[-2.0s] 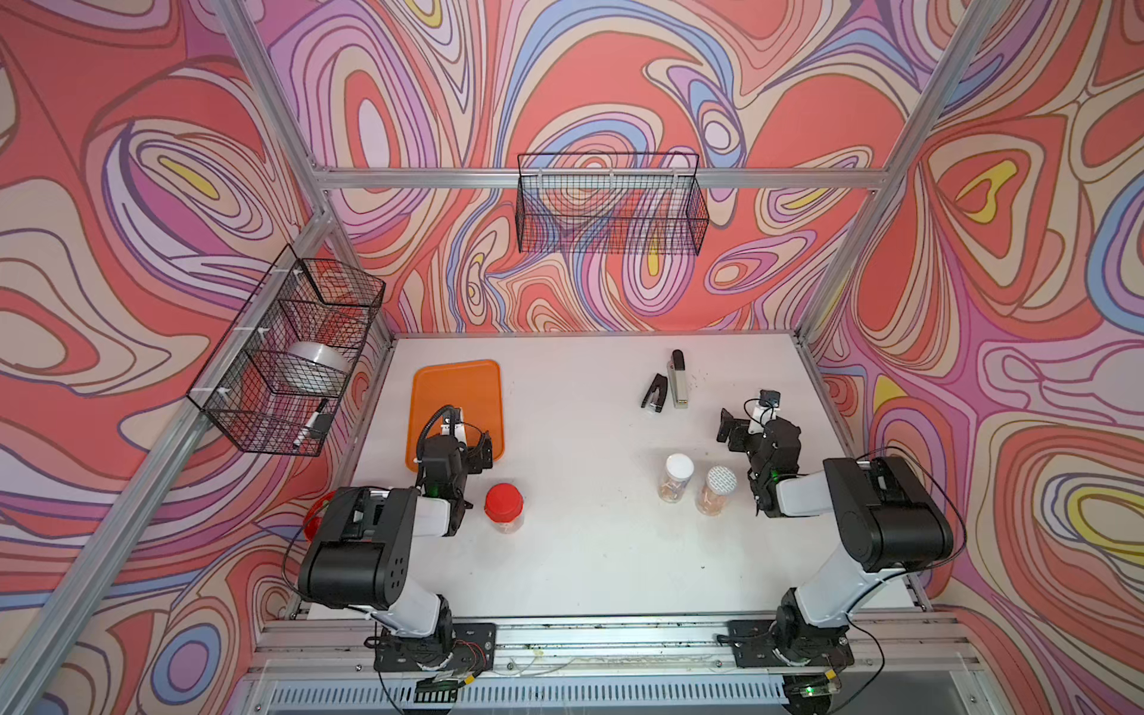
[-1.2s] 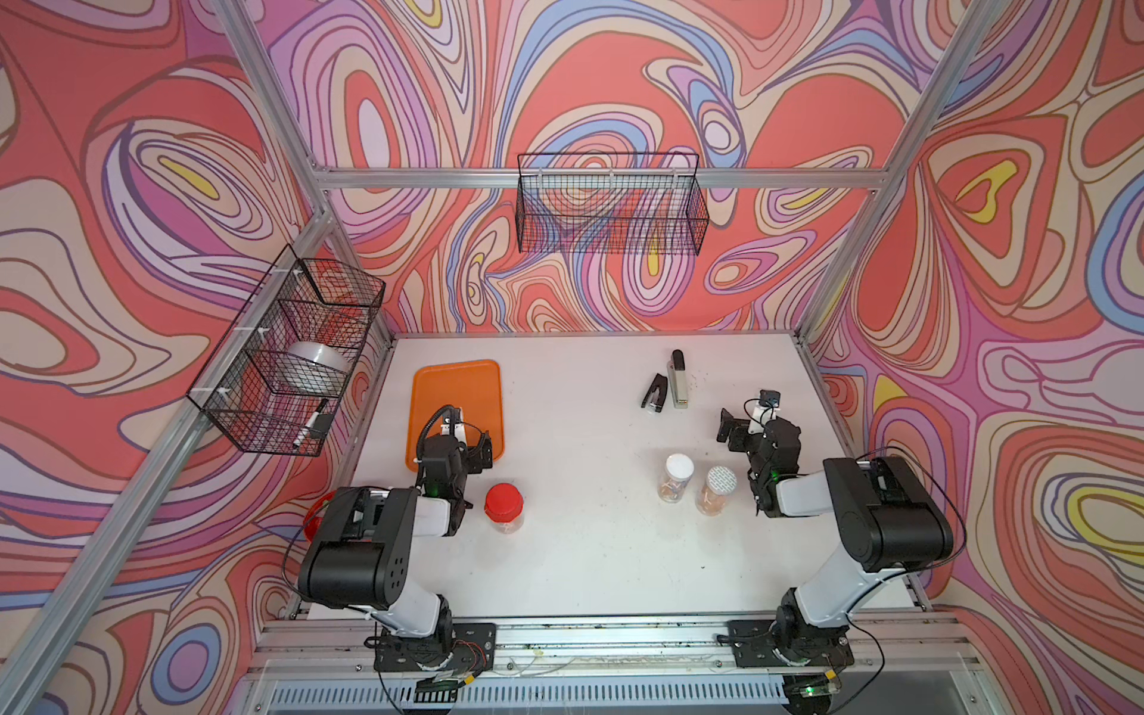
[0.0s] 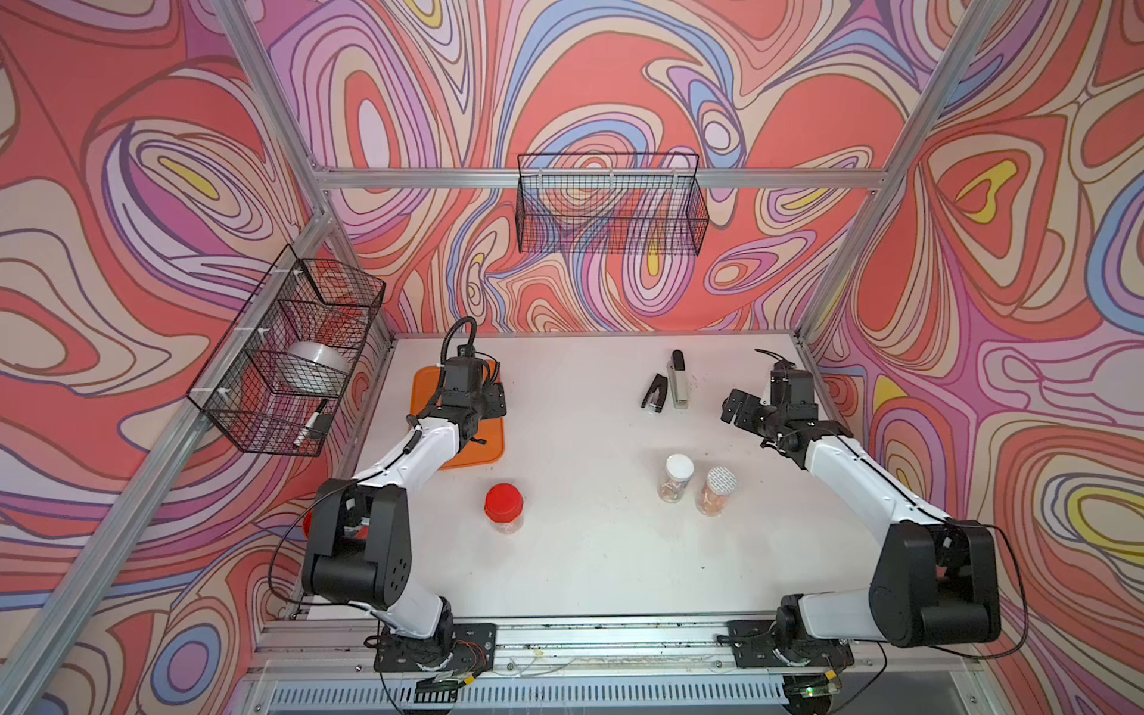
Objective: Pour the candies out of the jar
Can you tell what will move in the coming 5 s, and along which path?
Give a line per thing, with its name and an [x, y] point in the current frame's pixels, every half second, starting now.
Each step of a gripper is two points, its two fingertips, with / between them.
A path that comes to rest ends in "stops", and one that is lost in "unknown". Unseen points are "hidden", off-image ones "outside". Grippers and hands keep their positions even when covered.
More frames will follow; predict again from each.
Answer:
orange tray: [456, 413] [456, 413] [456, 413] [478, 416] [502, 419] [526, 423] [531, 424] [531, 424] [539, 423] [556, 423] [580, 428]
robot's left gripper: [466, 396]/[499, 392] [490, 427]/[507, 424] [498, 424]/[504, 423] [514, 428]/[515, 428] [594, 433]/[594, 433] [617, 431]/[622, 431] [550, 434]/[562, 433] [569, 443]/[580, 444] [571, 447]/[571, 447] [612, 450]/[613, 450] [621, 448]/[653, 449]

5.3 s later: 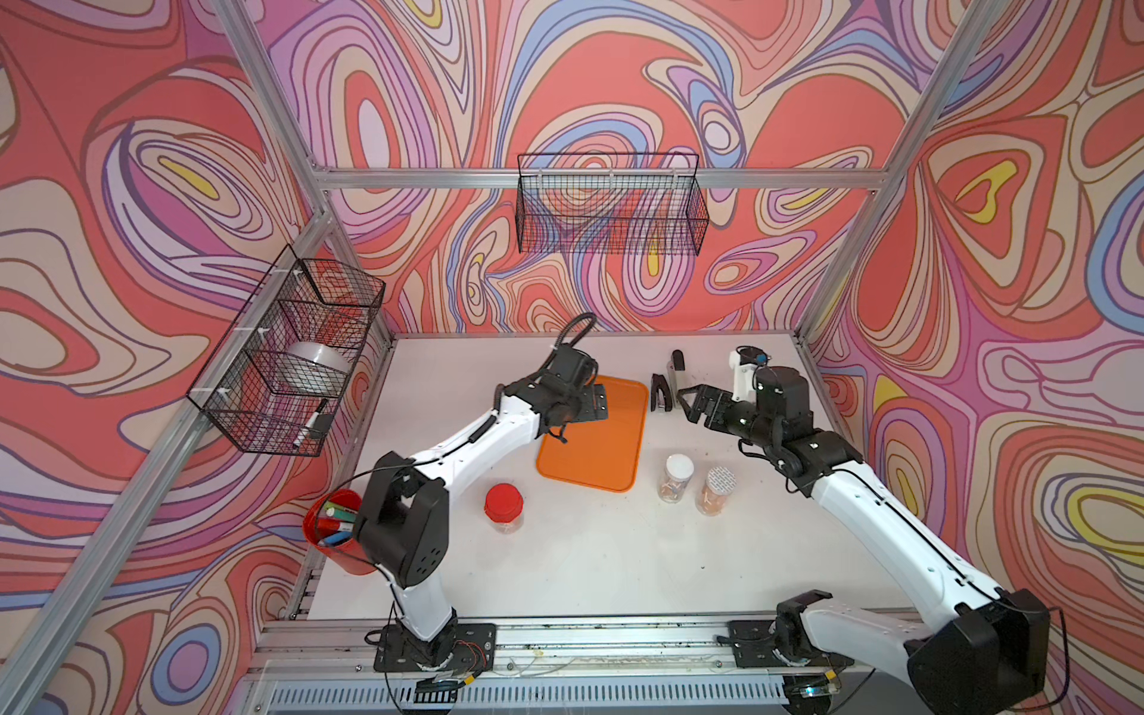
candy jar with red lid: [504, 508] [504, 508] hidden hidden hidden [608, 422] [614, 402] stops
robot's left gripper: [560, 408]/[603, 403] [454, 420]/[495, 401] [447, 423]/[485, 402] [450, 426]/[487, 404] [456, 421]/[491, 400] [510, 417]/[545, 407] [572, 410]/[600, 421] [589, 396]/[618, 421] [593, 393]/[619, 418] [601, 396]/[619, 413] [606, 402]/[613, 408]
robot's right gripper: [679, 393]/[714, 403] [536, 457]/[570, 442] [480, 507]/[512, 477] [487, 500]/[511, 480] [498, 500]/[523, 479] [574, 416]/[601, 409] [609, 382]/[635, 380] [602, 374]/[625, 372] stops

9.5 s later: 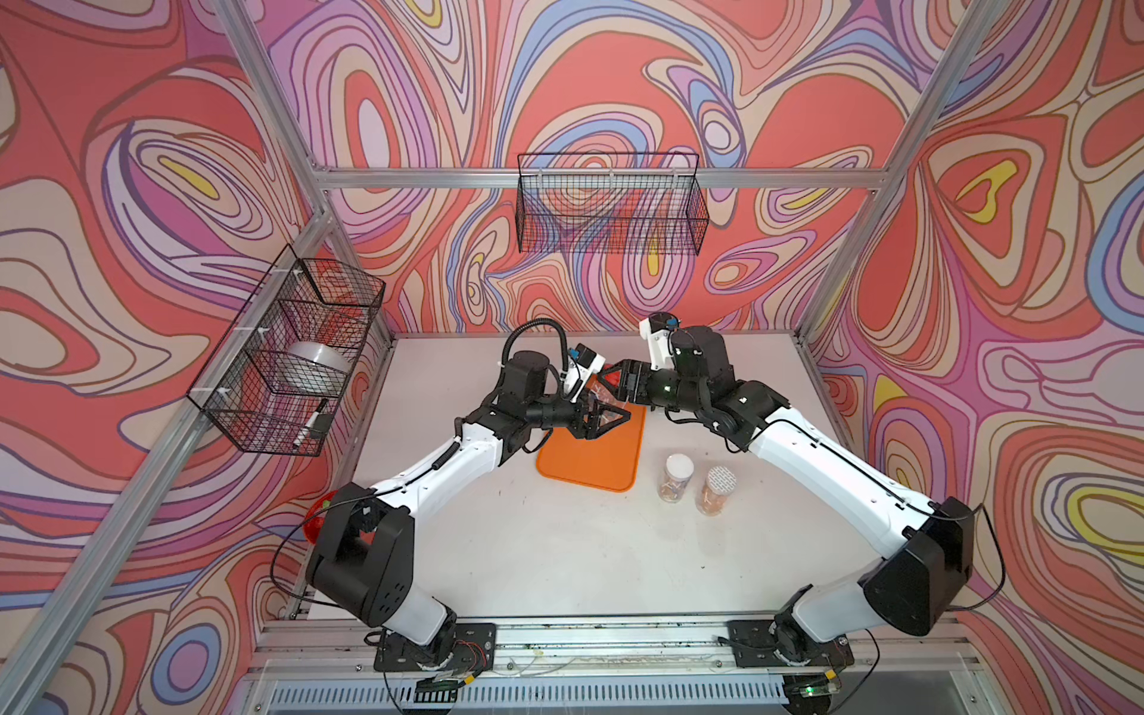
robot's right gripper: [599, 375]/[623, 379] [596, 374]/[626, 379] [602, 365]/[634, 370] [598, 370]/[628, 375] [592, 370]/[616, 375] [610, 375]/[628, 372] [612, 370]/[629, 370] [620, 355]/[647, 361] [606, 359]/[634, 366] [603, 366]/[624, 370] [616, 380]/[631, 372]

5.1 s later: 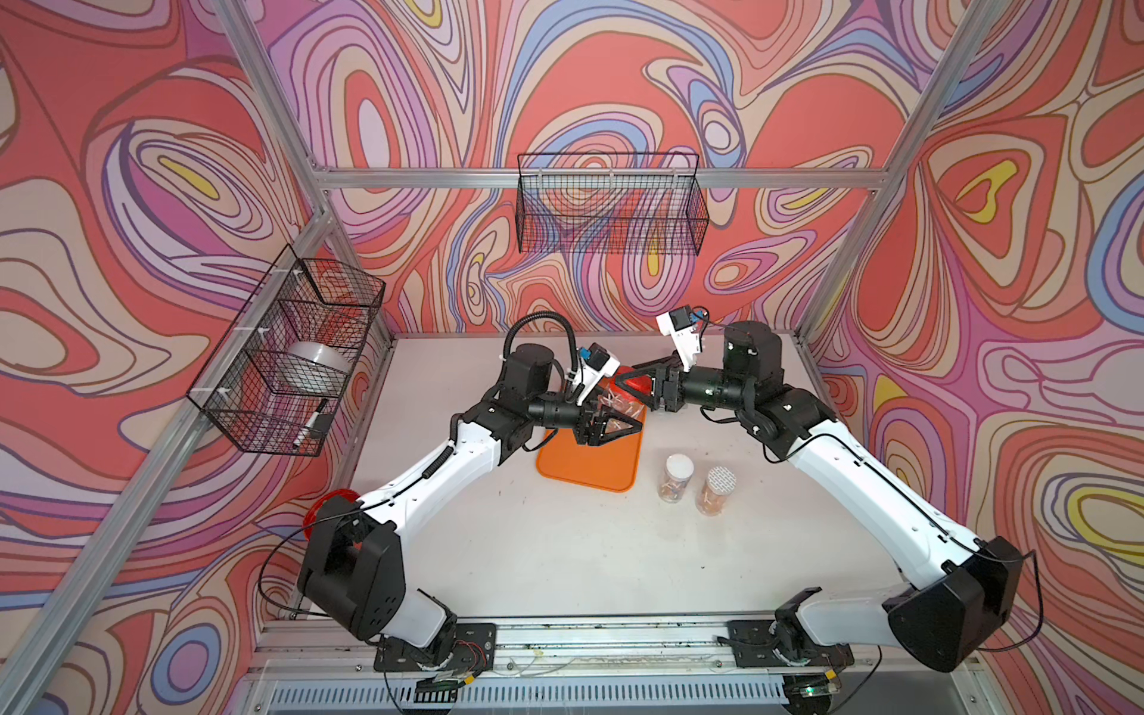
candy jar with red lid: [626, 397] [608, 379] stops
robot's left gripper: [628, 407]/[637, 424] [609, 390]/[625, 404] [605, 392]/[625, 408] [604, 392]/[624, 408] [612, 388]/[630, 402] [616, 392]/[632, 407] stops
robot's right gripper: [616, 381]/[631, 372] [621, 356]/[646, 358] [610, 350]/[639, 359] [606, 355]/[632, 366] [609, 367]/[629, 370] [612, 375]/[632, 372] [623, 375]/[641, 368] [616, 366]/[640, 361] [607, 366]/[630, 362] [617, 375]/[631, 366] [622, 370]/[638, 360]

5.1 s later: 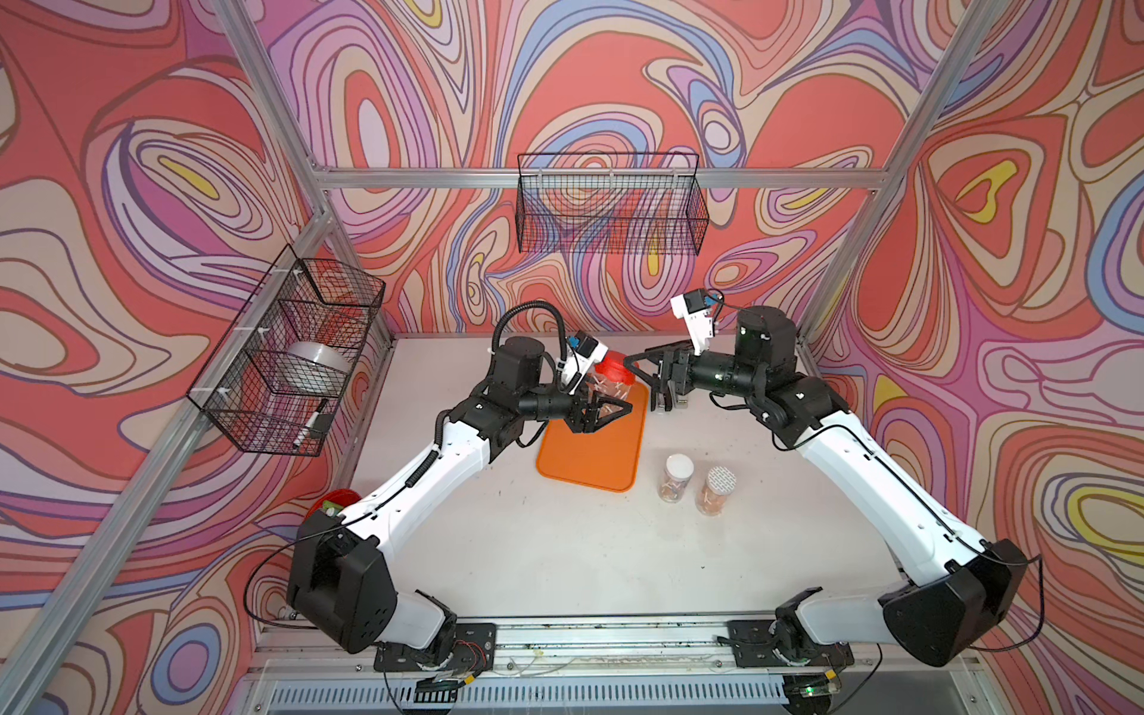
robot's right gripper: [625, 361]/[645, 354] [613, 356]/[639, 356] [609, 362]/[635, 362] [605, 369]/[631, 365] [610, 373]/[627, 366] [620, 382]/[628, 368] [625, 357]/[647, 352] [610, 365]/[641, 363] [608, 367]/[639, 367] [612, 368]/[641, 370] [603, 365]/[626, 369]

